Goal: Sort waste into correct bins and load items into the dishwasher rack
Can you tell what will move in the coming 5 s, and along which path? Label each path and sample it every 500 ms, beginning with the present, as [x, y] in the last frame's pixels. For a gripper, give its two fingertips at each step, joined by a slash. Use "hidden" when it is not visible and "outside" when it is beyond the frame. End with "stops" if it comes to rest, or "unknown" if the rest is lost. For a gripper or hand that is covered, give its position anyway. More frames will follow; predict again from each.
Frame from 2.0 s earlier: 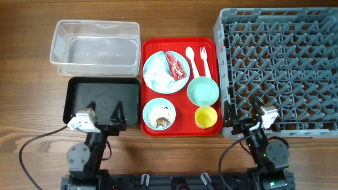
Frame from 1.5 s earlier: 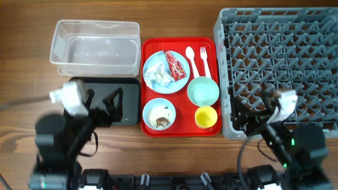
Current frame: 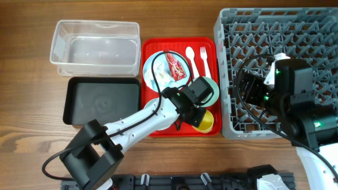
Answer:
yellow cup: [203, 121] [180, 74] [175, 78] [174, 77] [176, 78] [176, 78] [196, 84] [230, 95] [242, 101] stops
robot's left gripper: [194, 118]/[194, 118] [168, 74]/[168, 74] [169, 79]/[169, 79] [168, 79]/[168, 79] [168, 79]/[168, 79] [168, 79]/[168, 79] [170, 77]/[167, 79] [169, 76]/[167, 78] [169, 77]/[168, 78] [165, 97]/[183, 98] [175, 116]/[175, 116]
robot's right gripper: [235, 79]/[263, 87] [208, 88]/[227, 78] [182, 97]/[190, 77] [175, 92]/[180, 79] [173, 90]/[180, 71] [174, 88]/[180, 75] [216, 89]/[229, 83] [250, 99]/[268, 106] [236, 96]/[263, 106] [243, 64]/[271, 72] [240, 70]/[268, 78]

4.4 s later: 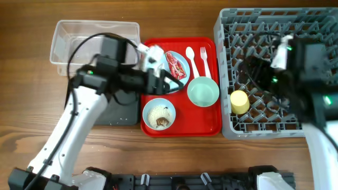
light blue bowl: [159, 114] [159, 114] [152, 108] [125, 95] [125, 90] [137, 98] [153, 108] [165, 111] stops
crumpled white napkin: [158, 75] [158, 75] [158, 75] [158, 75] [158, 75] [158, 75] [158, 75] hidden hidden hidden [111, 52]
brown food scrap: [162, 122] [162, 122] [156, 116] [116, 103] [117, 106] hidden hidden hidden hidden [117, 106] hidden
white rice: [159, 116] [159, 116] [153, 111] [109, 110] [116, 104] stops
robot's left gripper: [169, 85]/[181, 84] [173, 115]/[177, 115] [170, 108]/[170, 108] [128, 86]/[128, 86] [124, 81]/[124, 81] [131, 88]/[131, 88] [171, 110]/[172, 110] [151, 70]/[176, 71] [159, 74]/[159, 74] [105, 52]/[129, 43] [168, 71]/[183, 70]
robot's right gripper: [239, 66]/[267, 75] [240, 70]/[268, 78] [240, 70]/[268, 78] [240, 70]/[268, 78] [240, 71]/[268, 79] [240, 72]/[268, 80] [240, 72]/[268, 80] [240, 72]/[268, 80] [238, 71]/[266, 79] [238, 72]/[266, 80] [238, 74]/[266, 82]

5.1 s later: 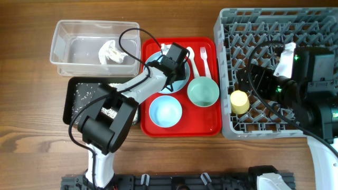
light blue bowl: [165, 111] [165, 111] [165, 111] [165, 111] [165, 111] [165, 111] [165, 111] [165, 111] [165, 111] [227, 81] [294, 56]
robot's left gripper: [171, 72]/[181, 71] [159, 44]/[159, 44] [103, 51]/[129, 47] [140, 71]/[170, 75] [136, 74]/[167, 78] [86, 82]/[116, 82] [92, 102]/[118, 100] stops
robot's right gripper: [238, 74]/[266, 82] [238, 75]/[266, 83] [238, 76]/[266, 84] [238, 76]/[266, 85] [238, 76]/[266, 85] [238, 76]/[266, 85] [238, 76]/[266, 85] [218, 69]/[243, 74] [174, 113]/[189, 109] [189, 98]/[189, 98] [320, 66]/[320, 66]

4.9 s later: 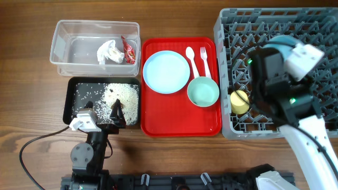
light blue bowl: [284, 53] [299, 59] [283, 59] [286, 61] [281, 62] [261, 69] [260, 70] stops
green bowl: [203, 91] [203, 91] [203, 91] [203, 91] [203, 91] [203, 91] [204, 89] [204, 87] [200, 91] [192, 100] [188, 104]
robot's right gripper: [303, 68]/[303, 68] [303, 63]/[303, 63] [283, 63]/[283, 63] [297, 60]/[297, 60] [288, 73]/[289, 73] [205, 78]/[219, 76] [192, 106]/[204, 113] [196, 104]/[207, 113] [196, 88]/[208, 85] [172, 117]/[178, 112] [200, 95]/[208, 92]

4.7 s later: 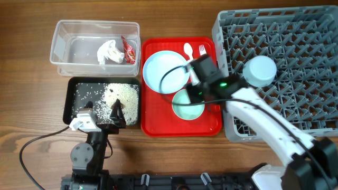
green bowl: [188, 105] [189, 104] [217, 68] [300, 56] [324, 55] [308, 61] [292, 68] stops
light blue plate: [166, 72] [166, 72] [166, 72] [166, 72] [166, 72] [166, 72] [166, 72] [162, 78] [243, 27] [256, 29] [266, 30]
robot's right gripper: [190, 90]/[202, 86] [199, 97]/[205, 95] [241, 69]/[241, 69] outside [336, 59]/[336, 60] [301, 56]/[314, 54] [174, 81]/[192, 75] [185, 85]/[185, 85] [274, 35]/[274, 35] [290, 19]/[291, 19] [232, 19]/[253, 10]

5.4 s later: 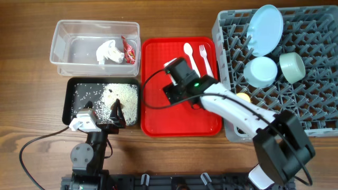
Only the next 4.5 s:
white plastic spoon: [192, 60] [192, 60] [192, 60] hidden [229, 61] [229, 61] hidden [229, 61] stops
white plastic fork: [206, 63] [206, 63] hidden [206, 63] hidden [197, 70] [222, 64] [230, 67] stops
robot's right gripper: [170, 90]/[189, 79] [184, 59]/[199, 54] [196, 58]/[197, 57] [224, 52]/[238, 49] [196, 60]/[208, 56] [196, 67]/[197, 67] [229, 47]/[231, 47] [196, 64]/[225, 45] [228, 94]/[262, 77] [219, 105]/[246, 94]

